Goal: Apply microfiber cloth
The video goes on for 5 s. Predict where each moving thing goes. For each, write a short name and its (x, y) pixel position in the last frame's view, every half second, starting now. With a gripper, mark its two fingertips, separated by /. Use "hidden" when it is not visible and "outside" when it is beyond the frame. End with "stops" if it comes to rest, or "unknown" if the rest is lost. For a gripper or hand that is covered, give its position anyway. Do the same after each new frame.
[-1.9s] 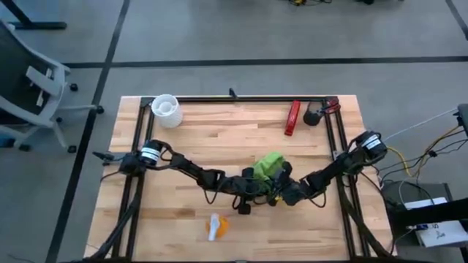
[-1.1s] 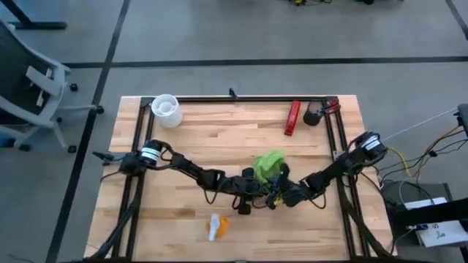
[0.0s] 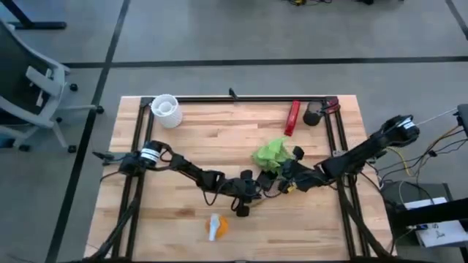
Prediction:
green microfiber cloth: (272, 156) (271, 160) (271, 164) (277, 155) (284, 148) (274, 155) (267, 157) (276, 148) (279, 156) (275, 160) (266, 162)
left gripper: (261, 194)/(261, 191) (263, 189)/(263, 187) (266, 184)/(266, 182) (266, 183)/(266, 181) (266, 183)/(266, 181) (265, 184)/(265, 181) (264, 184)/(264, 182) (261, 184)/(261, 182) (255, 184)/(255, 182) stops
right gripper: (277, 162)/(276, 164) (275, 169)/(274, 172) (273, 177)/(272, 179) (279, 168)/(278, 170) (285, 162)/(284, 164) (275, 169)/(273, 171) (269, 171)/(267, 173) (280, 160)/(278, 162) (284, 169)/(283, 171) (280, 171)/(279, 173) (275, 168)/(274, 170)

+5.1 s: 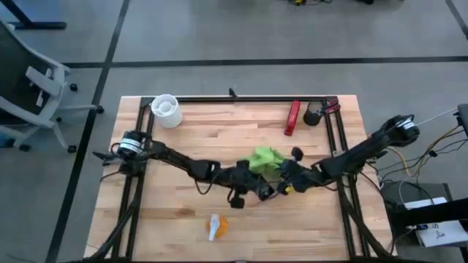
green microfiber cloth: (264, 162) (293, 153) (282, 169) (271, 185) (278, 200) (279, 195) (270, 191) (273, 200) (276, 199) (267, 198) (279, 206)
right gripper: (273, 167)/(273, 169) (299, 159)/(298, 161) (283, 171)/(283, 173) (267, 182)/(267, 185) (273, 195)/(274, 197) (274, 191)/(275, 193) (265, 186)/(265, 188) (268, 194)/(269, 196) (271, 194)/(272, 196) (260, 193)/(261, 195) (270, 201)/(271, 203)

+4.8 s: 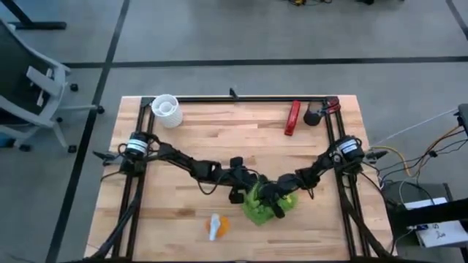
green microfiber cloth: (267, 203) (298, 210) (302, 184) (299, 167) (298, 158) (295, 153) (293, 158) (284, 167) stops
left gripper: (254, 185)/(254, 183) (253, 185)/(253, 183) (250, 181)/(250, 179) (241, 164)/(241, 163) (227, 161)/(227, 160) (215, 159)/(215, 158) (205, 162)/(205, 161) (201, 161)/(201, 159) (195, 163)/(195, 162) (192, 163)/(192, 162) (191, 163)/(191, 161)
right gripper: (257, 199)/(258, 201) (289, 204)/(290, 205) (303, 174)/(303, 176) (304, 162)/(304, 164) (304, 154)/(304, 157) (301, 156)/(301, 159) (301, 161)/(301, 164) (298, 158)/(300, 171) (298, 154)/(300, 167) stops

